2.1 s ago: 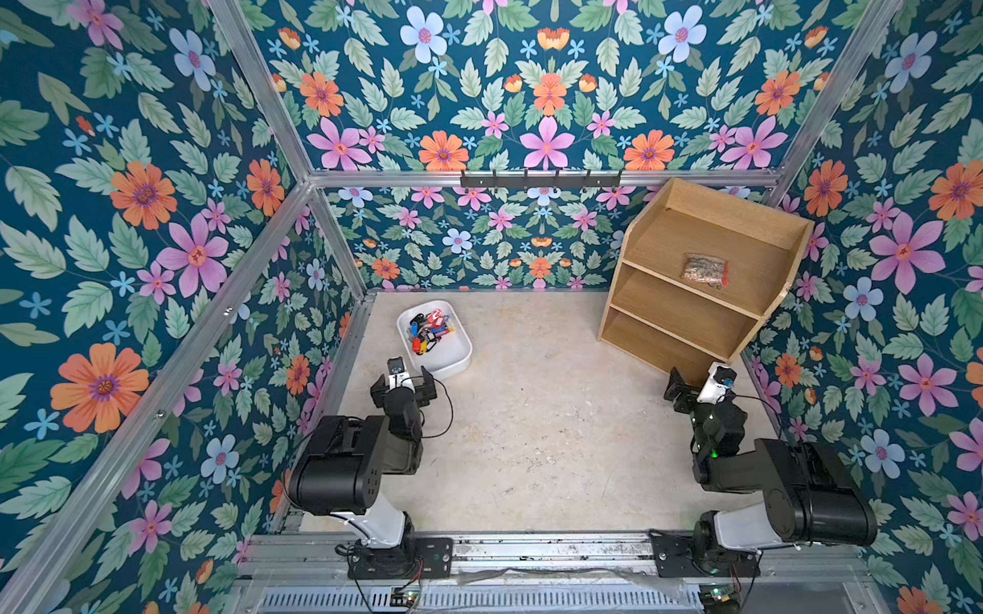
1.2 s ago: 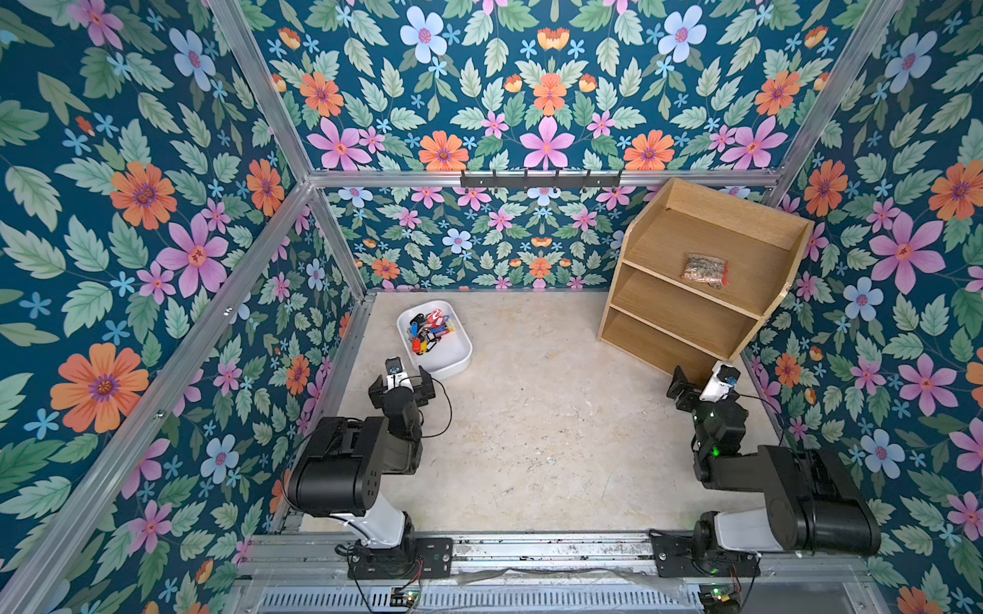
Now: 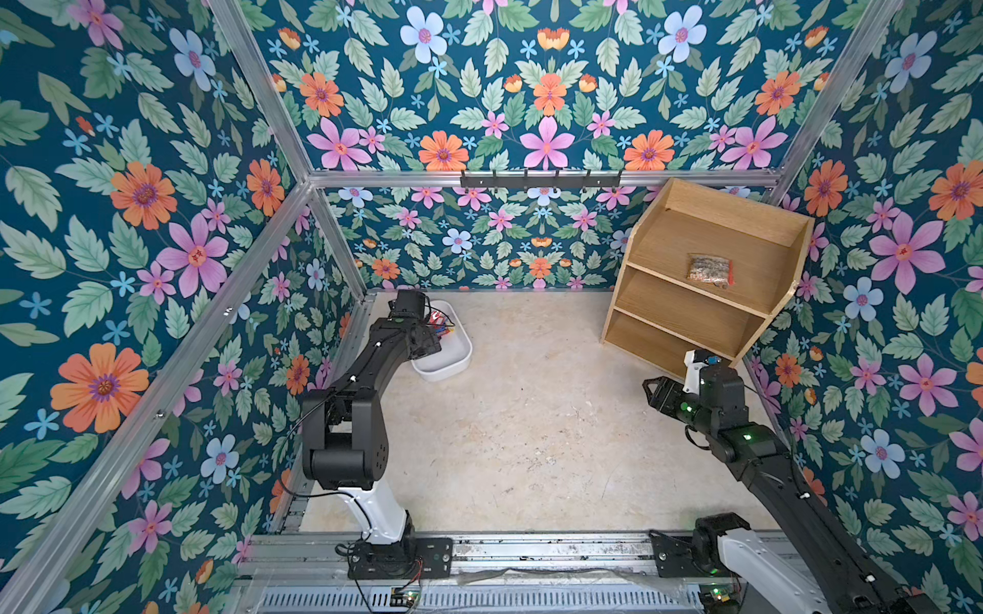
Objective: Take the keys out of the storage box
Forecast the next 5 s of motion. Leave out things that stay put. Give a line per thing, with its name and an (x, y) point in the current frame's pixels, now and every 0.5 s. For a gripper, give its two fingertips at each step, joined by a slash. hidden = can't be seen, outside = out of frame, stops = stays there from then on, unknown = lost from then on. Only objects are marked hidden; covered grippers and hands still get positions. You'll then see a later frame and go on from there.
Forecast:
white storage box: (435, 339) (435, 339) (435, 339) (447, 346) (487, 373) (520, 400) (550, 426) (560, 437) stops
key with blue tag: hidden hidden hidden (444, 336) (483, 362) (517, 389) (548, 415) hidden hidden (559, 430) (559, 430)
key with red tag: (436, 319) (436, 319) (436, 319) (454, 327) (499, 355) (532, 380) (562, 405) (572, 417) (574, 423) (573, 427) hidden
key with yellow tag: hidden hidden hidden (441, 352) (478, 375) (510, 405) (538, 435) hidden hidden (550, 445) (549, 448)
robot's left gripper: (396, 356)/(427, 345) (402, 369)/(426, 359) (411, 370)/(424, 365) (421, 371)/(422, 371) (451, 390)/(454, 389) (489, 438)/(492, 437) (518, 460)/(521, 459) (519, 474)/(554, 465) (506, 438)/(548, 431) (454, 420)/(491, 407) (470, 435)/(506, 427)
robot's right gripper: (644, 383)/(664, 391) (630, 381)/(647, 389) (632, 382)/(648, 389) (634, 385)/(649, 392) (632, 386)/(649, 393) (622, 407)/(642, 416) (599, 413)/(612, 416) (584, 411)/(605, 416) (570, 414)/(590, 419) (552, 411)/(570, 415) (549, 419)/(566, 420)

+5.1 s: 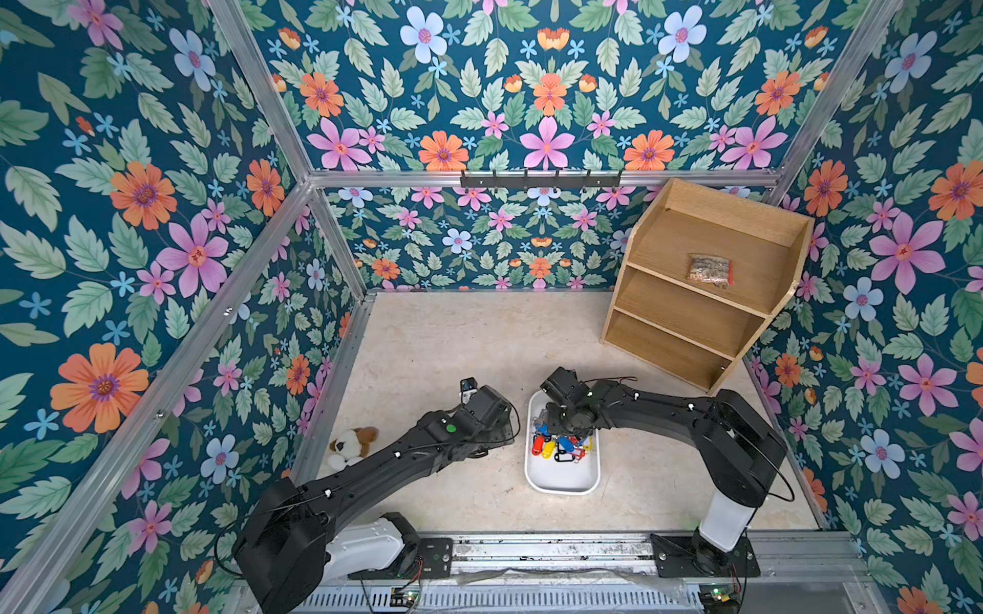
key with blue tag: (559, 430) (559, 430) (559, 430) (559, 430) hidden hidden hidden (572, 424) (609, 429) (638, 445) (644, 443)
robot's left gripper: (471, 436)/(507, 427) (472, 434)/(508, 424) (470, 439)/(504, 428) (469, 441)/(504, 430) (471, 442)/(506, 431) (474, 441)/(508, 431) (473, 442)/(507, 431) (473, 442)/(506, 431) (473, 428)/(505, 419) (479, 422)/(512, 417) (507, 411)/(538, 412)
robot's right gripper: (550, 425)/(567, 427) (553, 422)/(566, 424) (557, 432)/(568, 432) (560, 434)/(570, 433) (557, 429)/(562, 429) (558, 430)/(558, 430) (562, 420)/(562, 420) (567, 411)/(568, 412) (624, 407)/(624, 407) (638, 436)/(643, 438) (636, 413)/(653, 421)

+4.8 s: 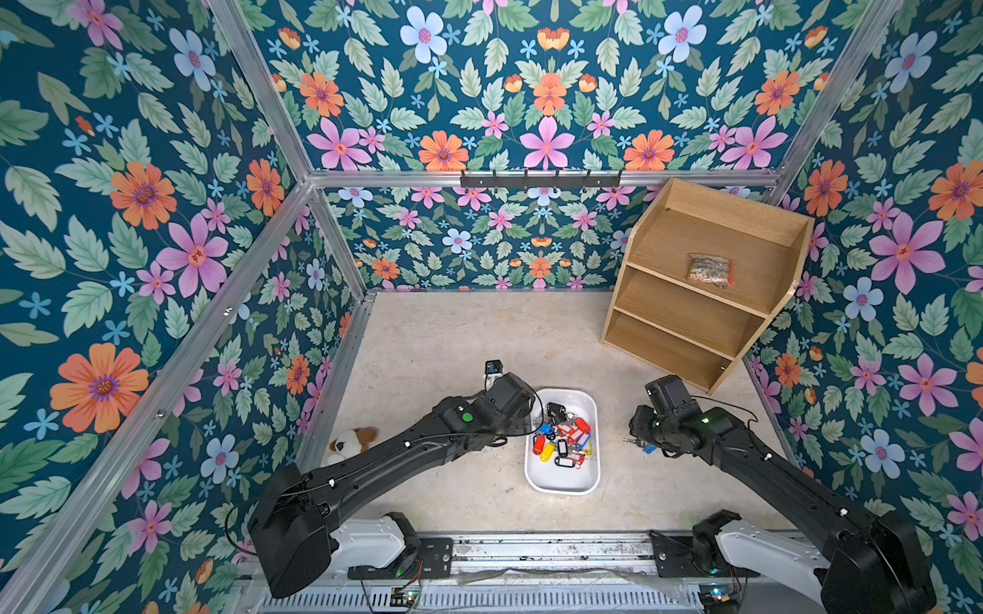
robot's left gripper: (493, 416)/(526, 413) (531, 412)/(553, 415) (539, 409)/(562, 416) (544, 408)/(565, 417) (549, 418)/(567, 427) (554, 418)/(563, 422) (561, 411)/(563, 412) (558, 414)/(560, 415) (549, 418)/(563, 424) (556, 424)/(572, 431) (565, 429)/(579, 434)

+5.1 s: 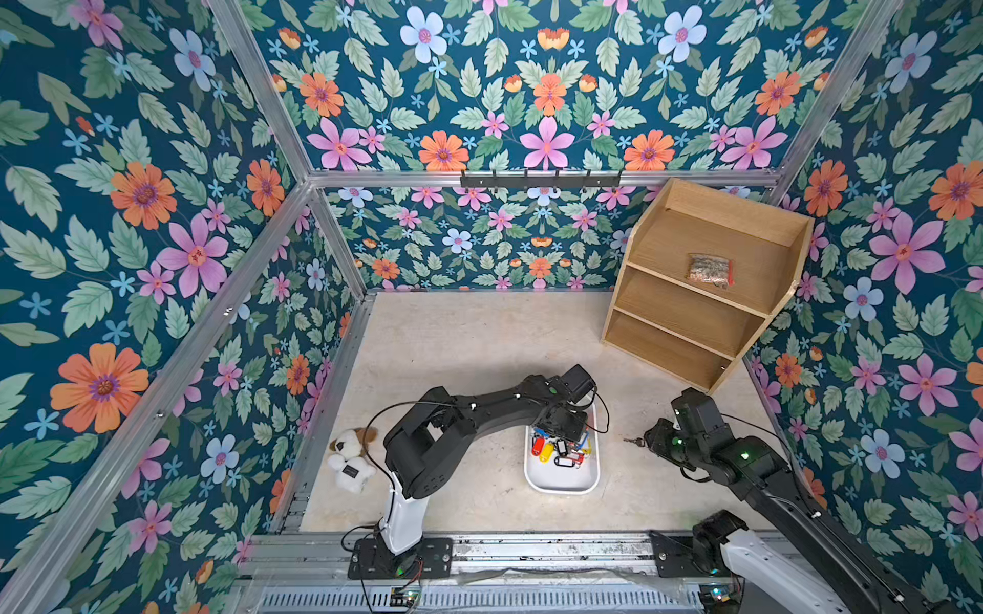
robot's left gripper: (566, 430)/(579, 434) (568, 432)/(574, 434) (572, 423)/(575, 424) (563, 405)/(566, 406) (552, 413)/(555, 413) (542, 416)/(570, 421) (544, 425)/(563, 428) (549, 428)/(566, 431) (542, 440)/(562, 434) (554, 441)/(570, 431) (559, 439)/(565, 435)

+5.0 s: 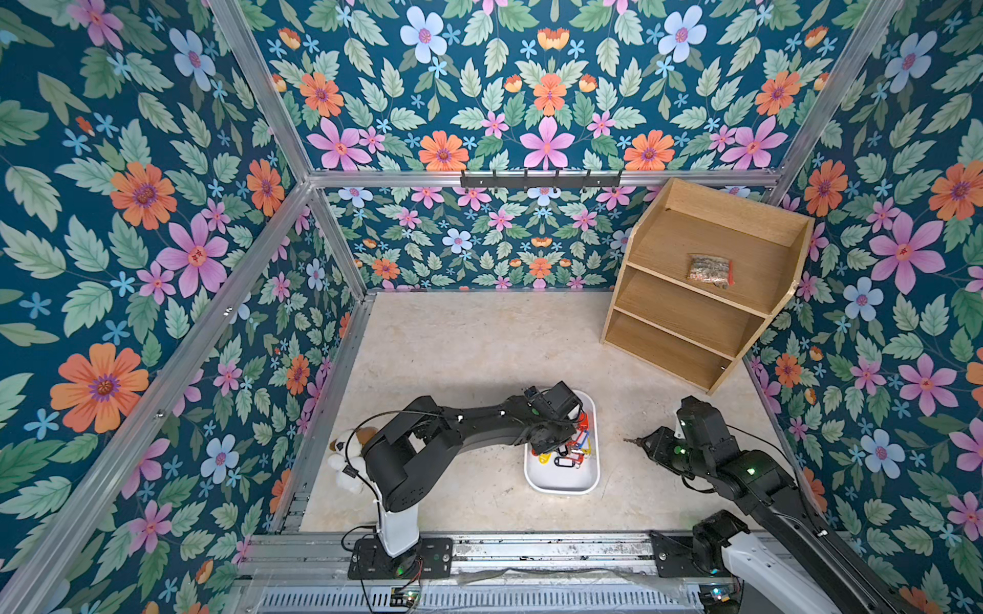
key with yellow tag: (548, 450) (548, 450) (548, 450) (548, 450) (548, 450) (547, 452) (546, 452) (545, 451) (545, 448) (553, 437) (579, 442)
robot's left gripper: (559, 439)/(565, 435) (566, 422)/(568, 422) (541, 414)/(543, 413) (485, 417)/(487, 416) (479, 424)/(489, 420) (465, 420)/(494, 409) (463, 425)/(491, 415) (465, 427)/(491, 417) (466, 429)/(491, 420) (467, 429)/(492, 419) (472, 416)/(496, 407)
robot's right gripper: (641, 442)/(650, 447) (641, 442)/(650, 447) (641, 441)/(649, 446) (609, 440)/(619, 443) (576, 436)/(588, 439) (544, 442)/(556, 443) (543, 449)/(556, 449) (546, 451)/(554, 451) (551, 448)/(551, 448) (555, 431)/(555, 431) (604, 417)/(604, 418)

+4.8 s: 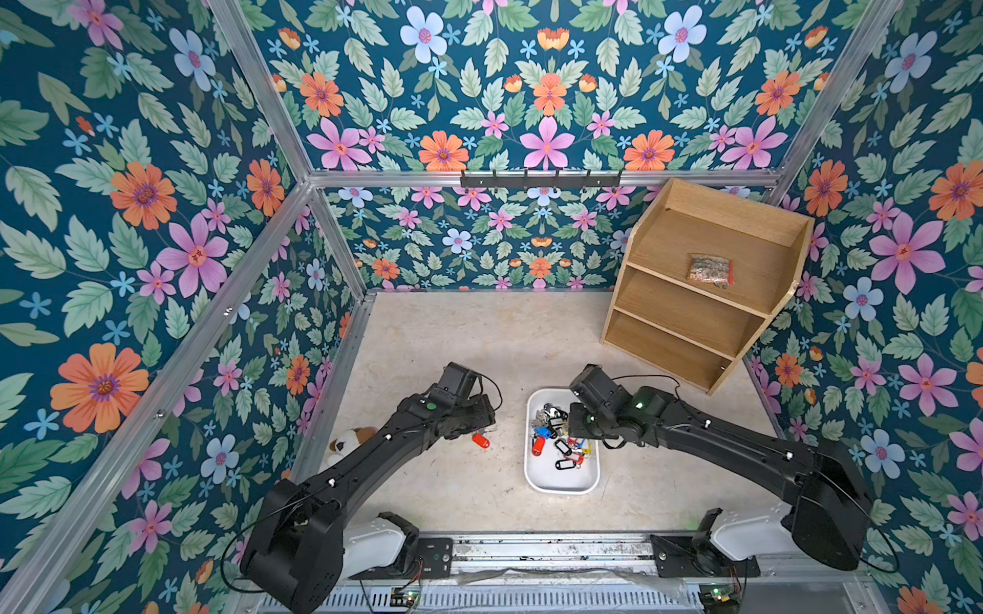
key with yellow tag: (579, 442) hidden (631, 418) stops
robot's left gripper: (469, 422)/(494, 413) (487, 414)/(513, 409) (512, 420)/(539, 419) (533, 425)/(555, 428) (563, 445)/(570, 447) (557, 442)/(562, 442) (537, 434)/(560, 436) (543, 437)/(565, 441) (549, 437)/(566, 440) (548, 438)/(560, 440) (546, 440)/(558, 442)
robot's right gripper: (574, 423)/(575, 423) (639, 420)/(640, 420) (627, 413)/(644, 421) (638, 411)/(651, 417) (639, 420)/(648, 425) (642, 424)/(649, 428) stops

